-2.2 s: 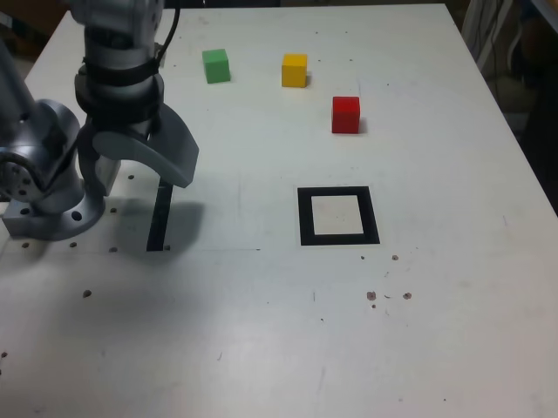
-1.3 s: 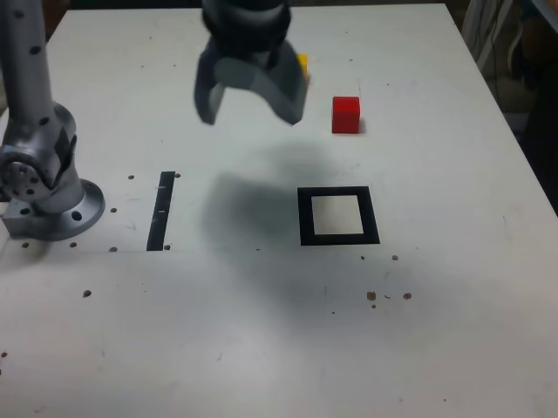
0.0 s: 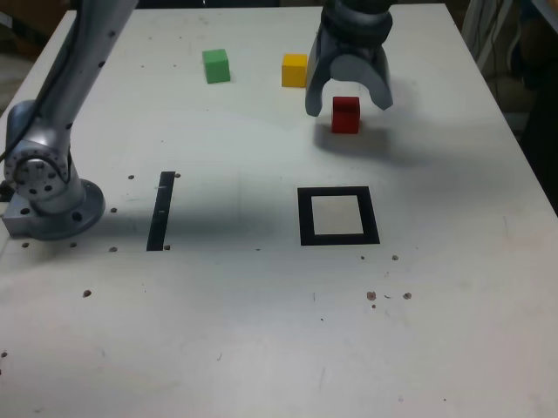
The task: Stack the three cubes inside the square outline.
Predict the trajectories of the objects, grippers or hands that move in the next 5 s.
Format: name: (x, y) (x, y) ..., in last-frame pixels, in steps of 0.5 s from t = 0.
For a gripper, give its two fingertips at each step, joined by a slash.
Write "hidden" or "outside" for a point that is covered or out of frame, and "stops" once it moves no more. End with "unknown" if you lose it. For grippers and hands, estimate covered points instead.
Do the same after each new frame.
red cube: (345, 115) (345, 115) (346, 115) (345, 120) (337, 141) (333, 181) (333, 199) (334, 205) stops
gripper: (374, 119)/(317, 107) (361, 132)/(321, 123) (356, 128)/(332, 124) (342, 126)/(333, 125) (332, 146)/(322, 145) (328, 192)/(317, 190) (332, 207)/(317, 205) (381, 218)/(315, 209) (352, 137)/(278, 127) (327, 55)/(263, 47) (316, 60)/(261, 47)

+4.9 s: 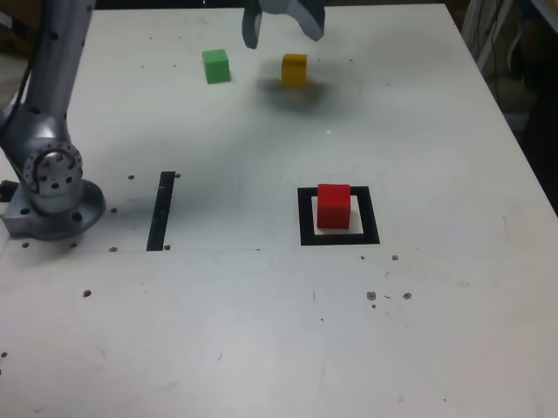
yellow cube: (294, 71) (294, 71) (294, 71) (292, 71) (294, 72) (287, 73) (313, 153) (322, 185) (329, 185) (331, 184) (337, 184)
gripper: (314, 54)/(258, 41) (315, 79)/(269, 66) (306, 87)/(273, 78) (294, 85)/(282, 82) (299, 67)/(290, 65) (286, 90)/(274, 87) (320, 190)/(307, 187) (322, 200)/(309, 197) (328, 202)/(314, 199) (348, 206)/(316, 200) (387, 214)/(314, 198)

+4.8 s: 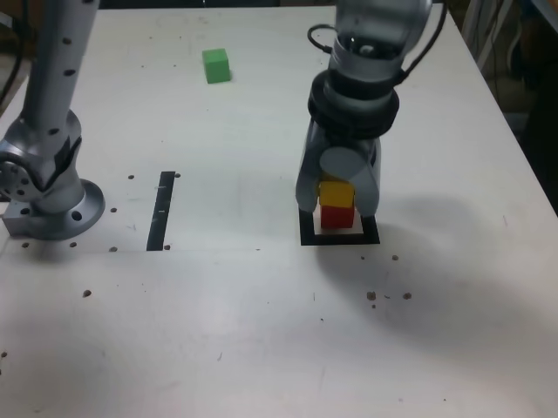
green cube: (216, 66) (216, 66) (216, 66) (216, 66) (216, 66) (216, 66) (216, 66) (214, 66) (218, 66) (236, 77) (254, 87)
gripper: (378, 213)/(317, 201) (381, 176)/(303, 162) (308, 96)/(238, 83) (264, 55)/(205, 49) (200, 58)/(149, 54) (228, 63)/(176, 60) (222, 81)/(185, 78) (222, 80)/(199, 78) (220, 79)/(209, 79) (229, 65)/(219, 65) (232, 82)/(219, 81)

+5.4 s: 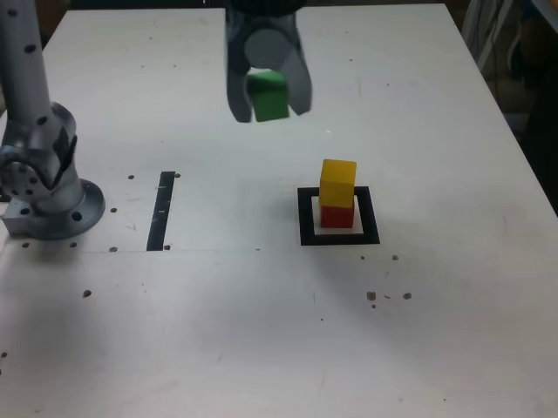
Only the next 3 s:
green cube: (269, 96) (316, 132) (325, 142) (333, 153) (337, 160) stops
gripper: (271, 115)/(257, 115) (319, 153)/(304, 151) (322, 161)/(307, 159) (331, 171)/(316, 169) (369, 181)/(319, 174) (397, 157)/(313, 149) (305, 129)/(219, 120)

